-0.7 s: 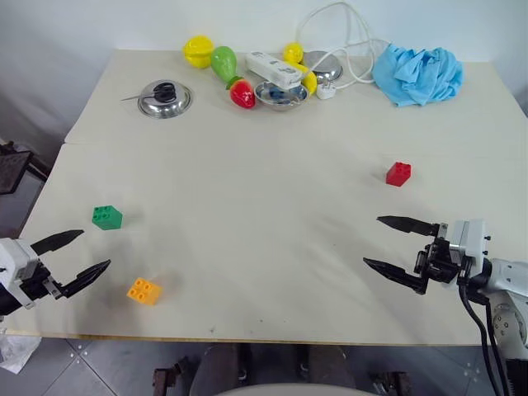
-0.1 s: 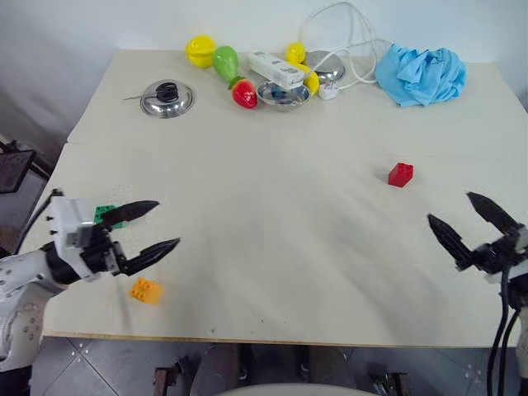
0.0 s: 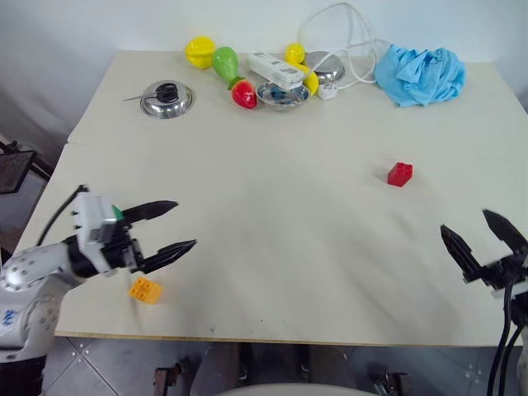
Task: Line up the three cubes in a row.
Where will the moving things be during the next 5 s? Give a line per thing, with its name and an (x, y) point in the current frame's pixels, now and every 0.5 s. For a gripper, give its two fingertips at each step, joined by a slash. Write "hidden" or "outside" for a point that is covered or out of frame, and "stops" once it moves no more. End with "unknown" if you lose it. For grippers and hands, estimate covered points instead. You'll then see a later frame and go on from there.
red toy block: (400, 175) (399, 173) (398, 170) (384, 169) (357, 199) (345, 221) (341, 222) (342, 223) (344, 225) (346, 227) (352, 228)
green toy block: (109, 217) (106, 218) (104, 219) (103, 219) (100, 221) (97, 222) (95, 224) (96, 224) (98, 222) (101, 221) (130, 188)
orange toy block: (146, 290) (144, 292) (142, 293) (142, 294) (139, 296) (138, 297) (137, 298) (137, 298) (139, 297) (141, 295) (147, 291)
left gripper: (178, 203)/(197, 241) (191, 201)/(209, 238) (204, 198)/(221, 235) (207, 198)/(223, 236) (211, 200)/(223, 241) (209, 202)/(220, 244) (120, 207)/(148, 238) (67, 211)/(107, 229) (74, 213)/(116, 220) (82, 215)/(125, 210) (116, 182)/(140, 189)
right gripper: (483, 210)/(441, 225) (450, 191)/(415, 200) (417, 172)/(388, 174) (391, 168)/(370, 172) (359, 192)/(348, 209) (339, 210)/(340, 234) (334, 204)/(340, 242) (334, 203)/(339, 250) (330, 208)/(334, 257) (327, 213)/(328, 264) (346, 215)/(344, 265)

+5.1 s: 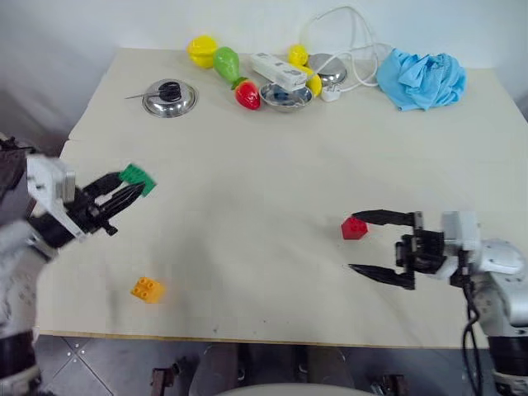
red toy block: (354, 229) (349, 227) (351, 227) (352, 227) (345, 225) stops
green toy block: (137, 180) (280, 210) (293, 218) (301, 223) (293, 224) stops
orange toy block: (148, 290) (144, 293) hidden hidden (139, 295) (139, 295) (137, 298) (146, 284) (157, 267) (209, 235) (245, 222)
left gripper: (124, 173)/(145, 183) (278, 196)/(281, 216) (292, 204)/(295, 223) (304, 206)/(305, 235) (217, 169)/(221, 211) (92, 229)/(115, 257) (102, 268)/(122, 304) (126, 269)/(146, 297) (146, 262)/(168, 277) (205, 228)/(217, 247) (246, 212)/(247, 235)
right gripper: (351, 215)/(347, 265) (427, 225)/(408, 265) (423, 237)/(406, 276) (414, 239)/(399, 279) (369, 221)/(364, 267) (331, 227)/(338, 281) (337, 229)/(344, 281) (349, 235)/(353, 284) (359, 241)/(361, 289) (384, 241)/(375, 287) (397, 244)/(380, 287)

